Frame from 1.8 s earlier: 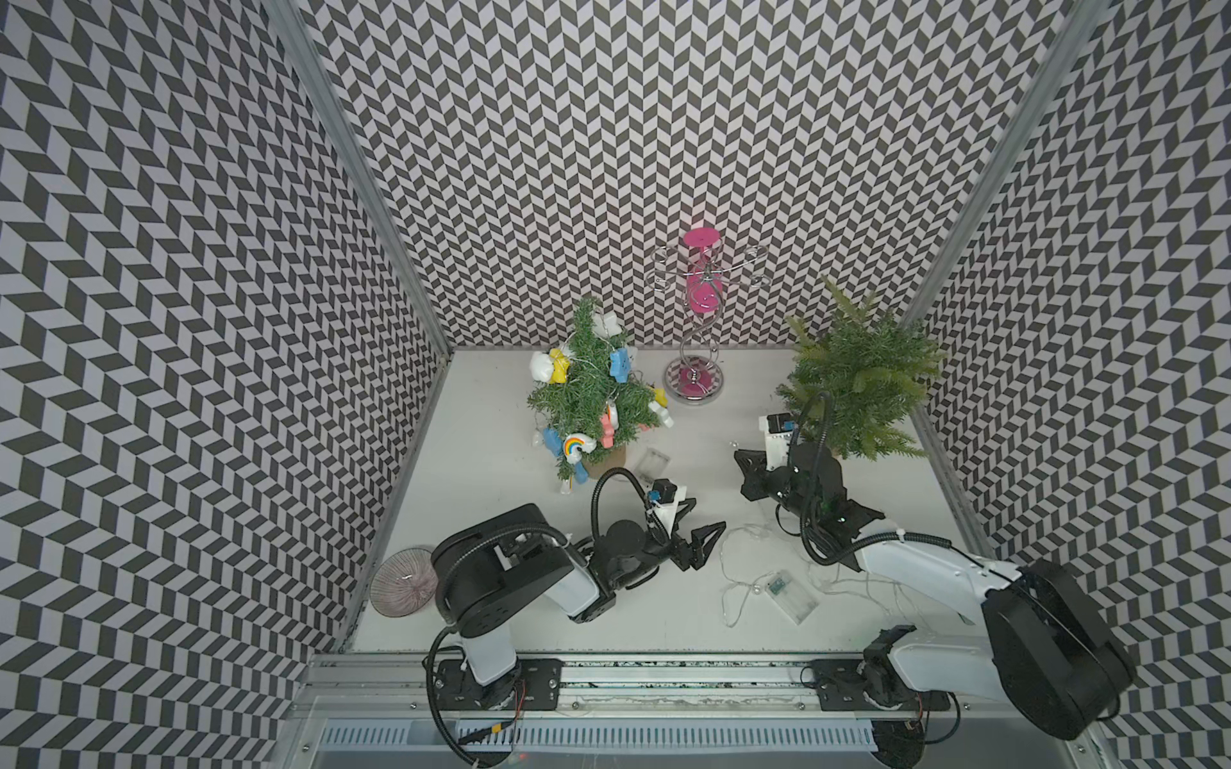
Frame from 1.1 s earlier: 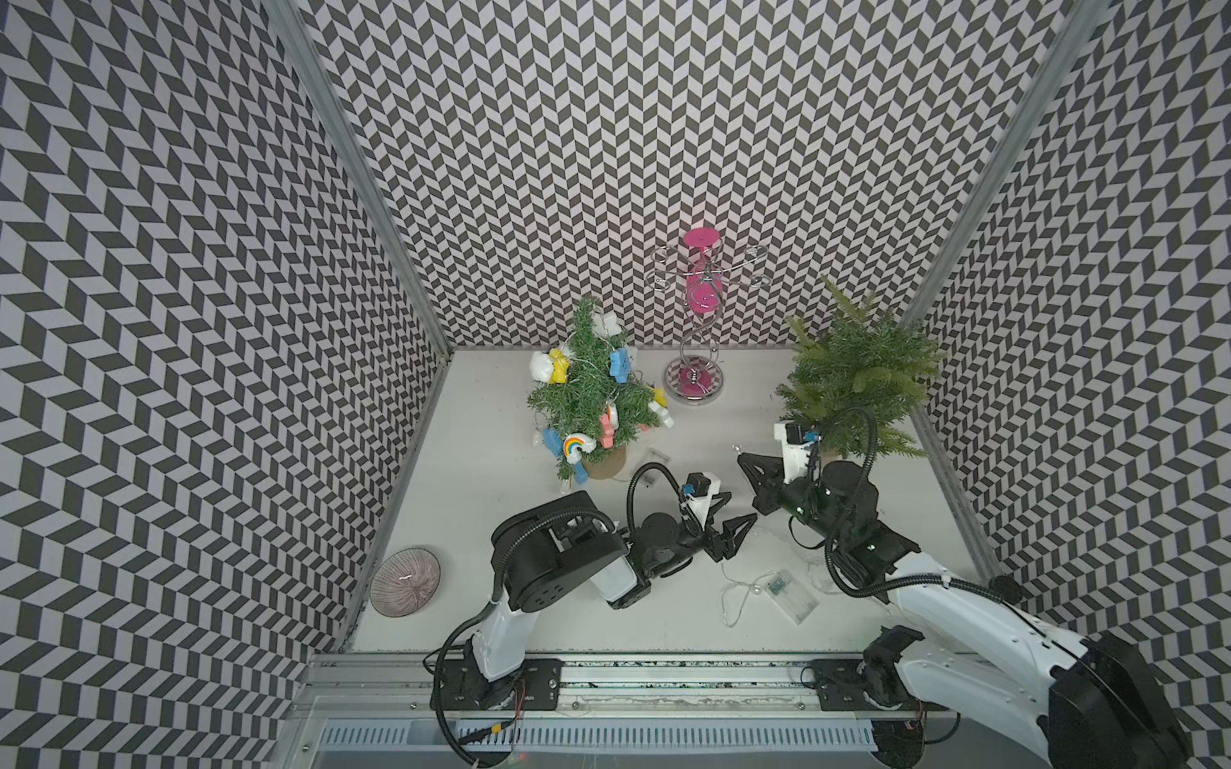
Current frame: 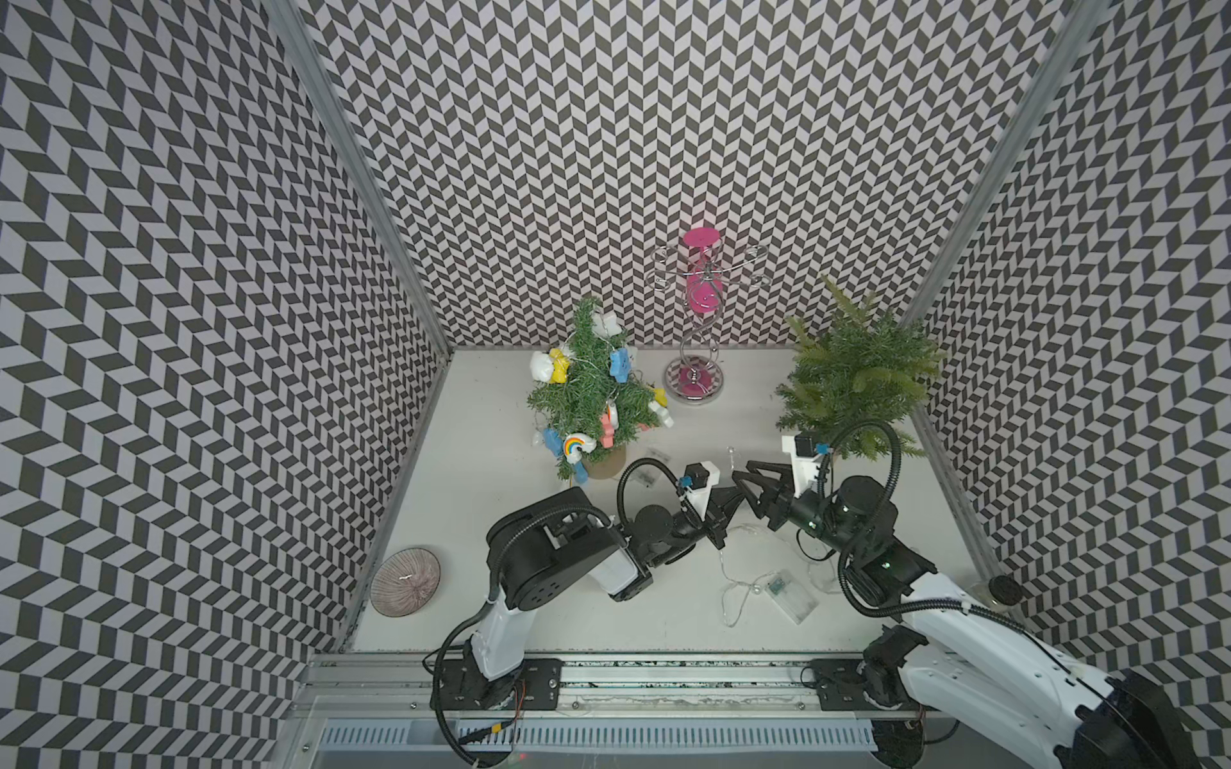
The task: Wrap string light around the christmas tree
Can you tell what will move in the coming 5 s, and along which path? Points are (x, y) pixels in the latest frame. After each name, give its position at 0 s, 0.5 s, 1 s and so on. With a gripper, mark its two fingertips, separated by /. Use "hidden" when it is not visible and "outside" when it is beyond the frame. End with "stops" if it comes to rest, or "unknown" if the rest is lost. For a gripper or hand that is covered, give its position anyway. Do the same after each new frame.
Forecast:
star string light with battery box: (775, 571) (771, 565) (767, 552) (763, 539) (758, 533) (756, 525) (758, 521) (756, 519) (758, 507) (769, 491) (779, 481)
robot's left gripper: (748, 490)/(749, 491) (742, 454)/(743, 455) (750, 394)/(752, 395) (737, 330)/(739, 331) (741, 319)/(742, 320) (747, 301)/(748, 302) (741, 297)/(743, 298) (741, 295)/(742, 296) (740, 273)/(742, 274) (742, 245)/(743, 246) (744, 226)/(745, 227)
robot's right gripper: (732, 474)/(745, 466) (764, 465)/(787, 456) (755, 485)/(771, 479) (762, 468)/(781, 463) (749, 478)/(773, 469) (743, 497)/(770, 491) (759, 504)/(778, 503) (751, 513)/(775, 512) (773, 486)/(775, 486) (838, 384)/(839, 384) (897, 316)/(898, 317)

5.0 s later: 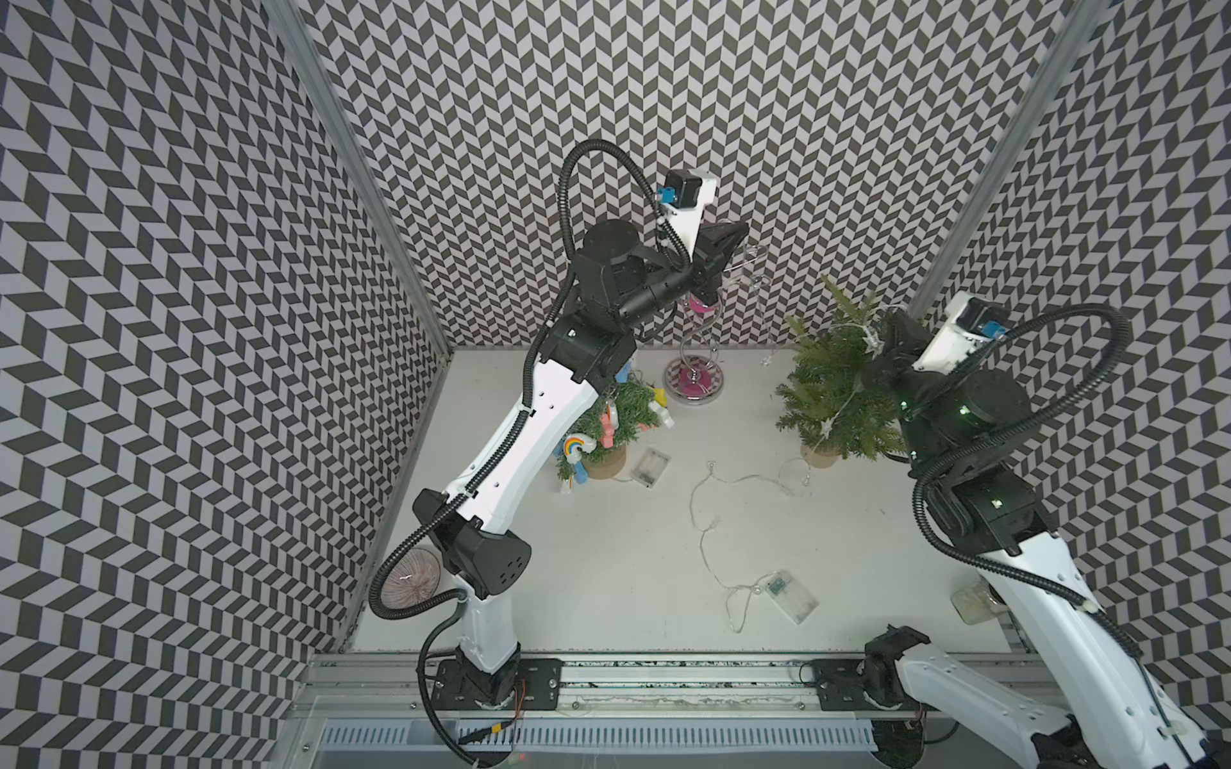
robot's left gripper: (744, 226)/(745, 227) (739, 208)/(740, 208) (745, 217)/(746, 218) (739, 247)/(740, 247) (737, 288)/(738, 288) (757, 269)/(758, 270) (748, 289)/(750, 290) (754, 312)/(755, 313) (761, 309)/(762, 310) (762, 323)/(763, 324) (794, 375)/(794, 377)
robot's right gripper: (897, 316)/(898, 317) (990, 307)/(991, 308) (987, 297)/(989, 298) (975, 305)/(977, 306) (943, 311)/(948, 313) (935, 315)/(946, 319) (928, 310)/(964, 327) (949, 302)/(997, 328) (930, 320)/(972, 342) (942, 294)/(998, 323) (951, 339)/(1006, 368)

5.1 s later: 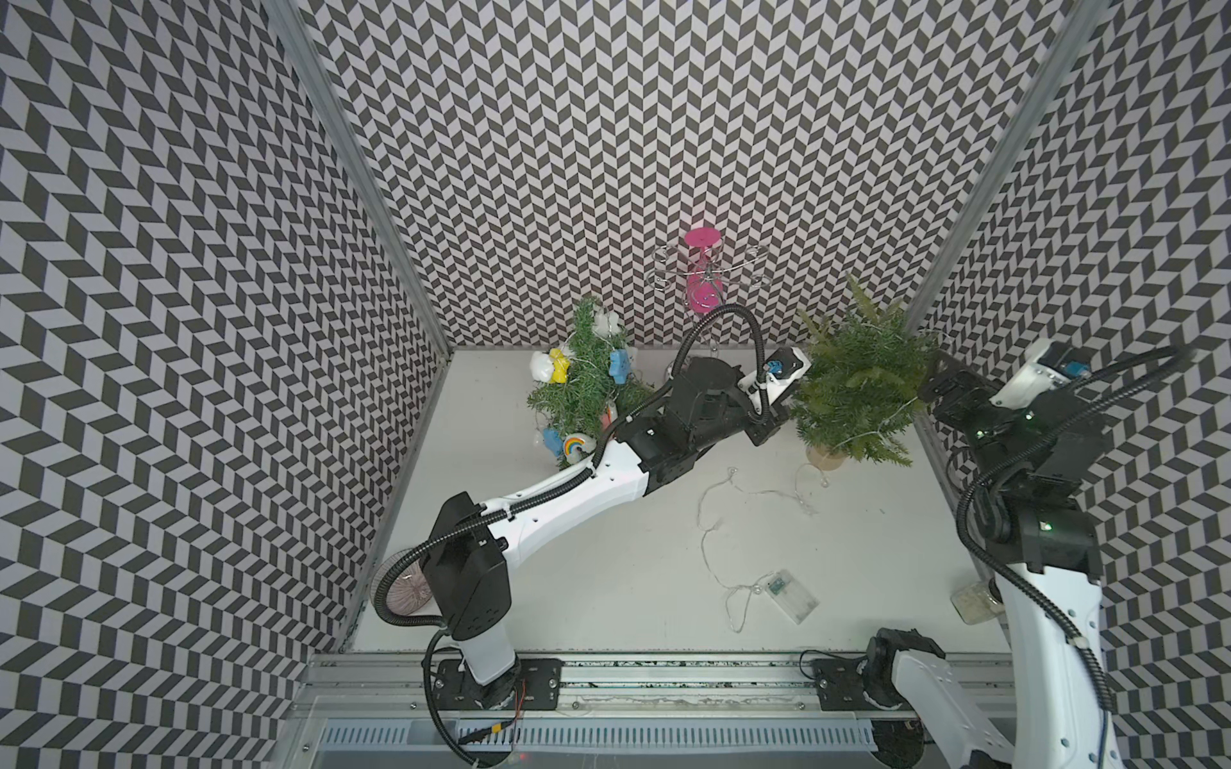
robot's left gripper: (797, 383)/(798, 384) (846, 406)/(847, 408) (902, 389)/(902, 391) (852, 379)/(852, 380) (840, 365)/(840, 366) (826, 368)/(826, 370) (821, 365)/(822, 367) (828, 373)/(829, 375) (826, 372)/(827, 374) (783, 339)/(806, 405) (753, 345)/(784, 395)
robot's right gripper: (939, 354)/(990, 382) (912, 384)/(944, 404) (910, 382)/(947, 403) (882, 396)/(917, 396) (834, 403)/(859, 390) (809, 376)/(829, 364) (798, 377)/(824, 361) (799, 368)/(819, 359) (804, 368)/(806, 366) (854, 355)/(855, 355) (891, 347)/(896, 348)

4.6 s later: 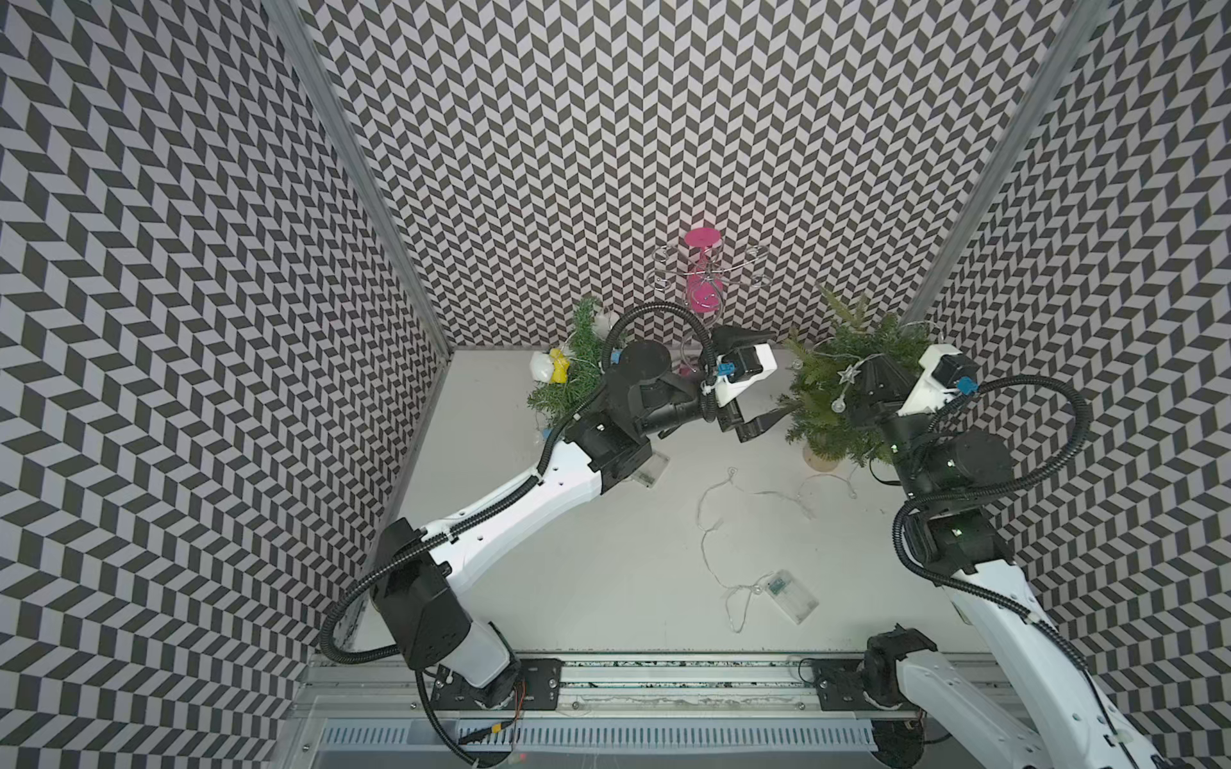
robot's left gripper: (775, 335)/(802, 402) (750, 348)/(779, 394) (762, 347)/(788, 387) (775, 345)/(803, 388) (788, 354)/(813, 402) (833, 360)/(857, 414) (775, 388)/(799, 431) (754, 422)/(772, 453) (752, 424)/(769, 454) stops
robot's right gripper: (868, 350)/(869, 350) (892, 344)/(902, 346) (907, 333)/(935, 343) (907, 323)/(945, 338) (901, 321)/(942, 337) (893, 332)/(931, 345) (895, 344)/(935, 354) (828, 437)/(857, 442) (819, 440)/(842, 445) stops

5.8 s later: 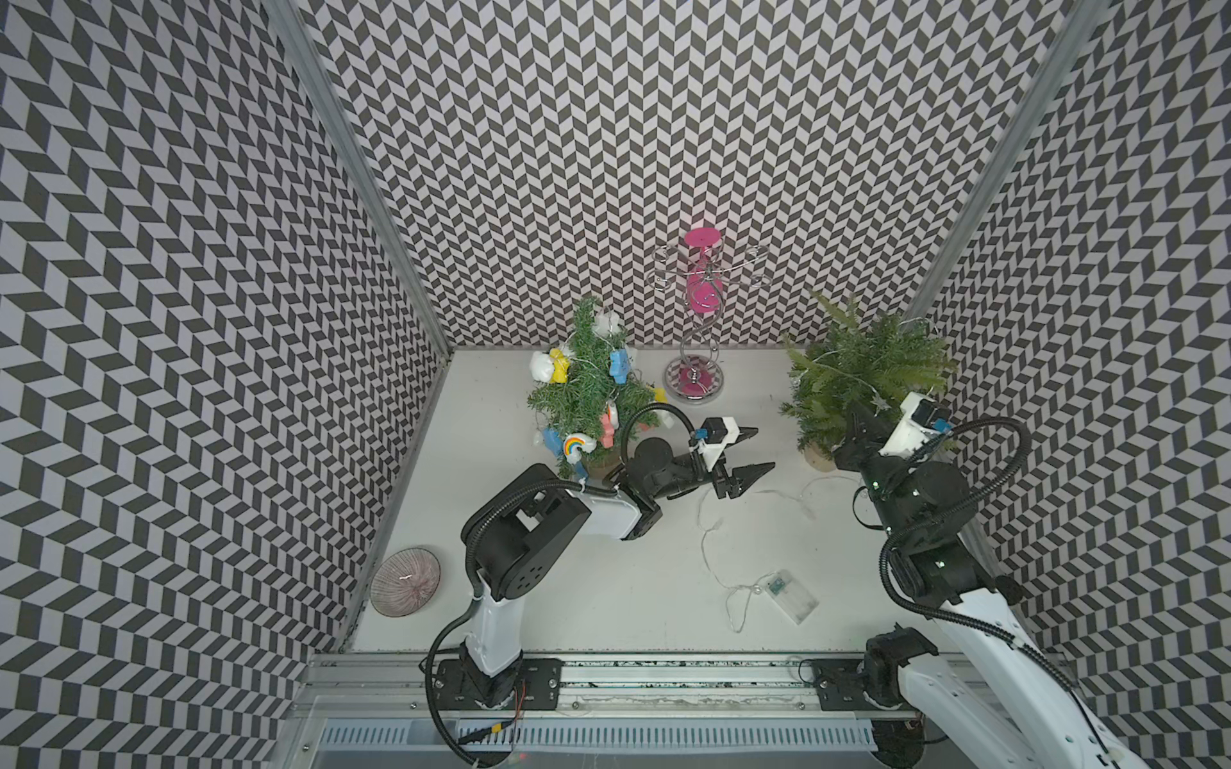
robot's left gripper: (760, 433)/(775, 465) (800, 411)/(819, 460) (832, 416)/(845, 456) (841, 431)/(841, 433) (819, 417)/(819, 418) (857, 385)/(857, 387) (880, 383)/(880, 385) (873, 350)/(873, 352) (880, 327)/(880, 328) (876, 311)/(877, 313) (874, 321)/(874, 323)
robot's right gripper: (851, 405)/(852, 405) (851, 389)/(853, 389) (845, 393)/(846, 393) (843, 398)/(851, 398) (863, 430)/(892, 434) (866, 433)/(894, 440) (889, 443)/(914, 455) (893, 446)/(916, 456) (887, 449)/(909, 457) (875, 448)/(896, 454) (867, 453)/(886, 456)

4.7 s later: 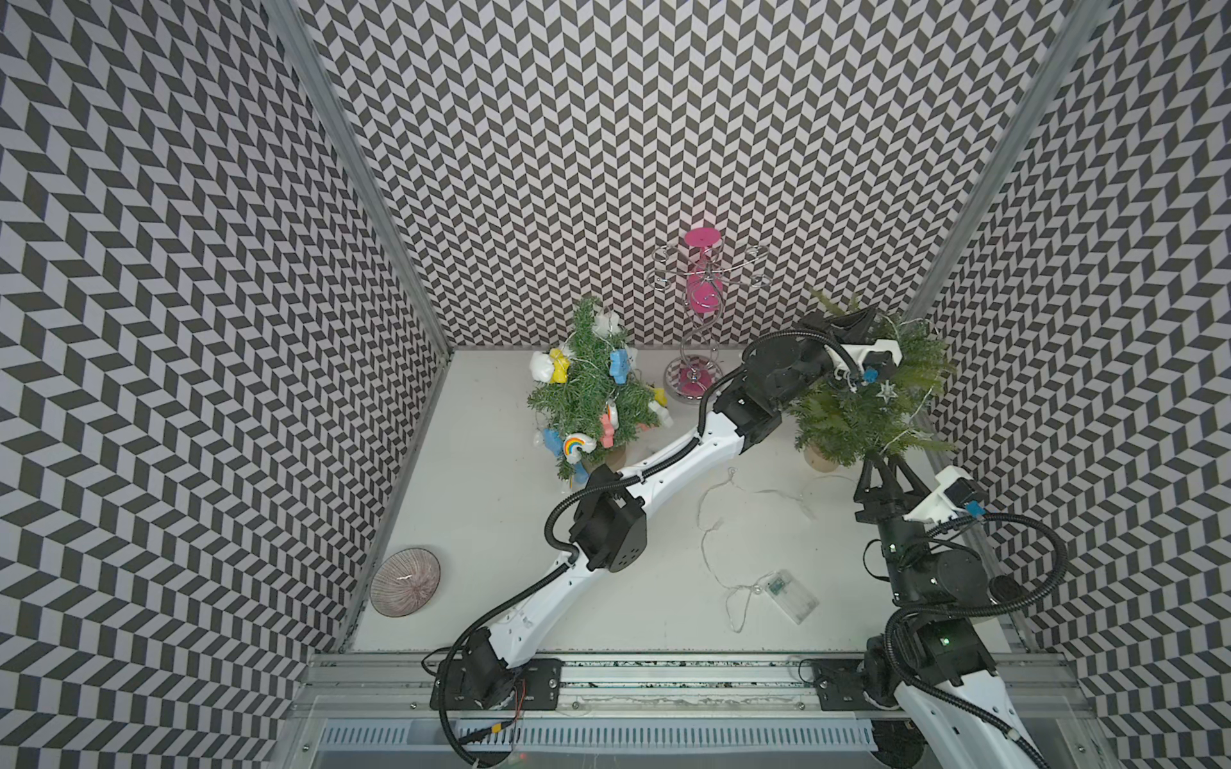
robot's left gripper: (874, 309)/(875, 310) (878, 327)/(879, 333) (879, 348)/(879, 349) (839, 325)/(850, 347) (818, 302)/(847, 352) (764, 304)/(806, 358) (679, 390)/(720, 430) (657, 454)/(691, 483) stops
robot's right gripper: (868, 451)/(889, 455) (864, 454)/(883, 456) (861, 452)/(880, 456) (859, 451)/(879, 455) (854, 450)/(885, 456) (818, 437)/(857, 441) (747, 477)/(786, 472) (719, 550)/(747, 543) (713, 600)/(742, 586) (719, 581)/(724, 579) (731, 505)/(732, 505)

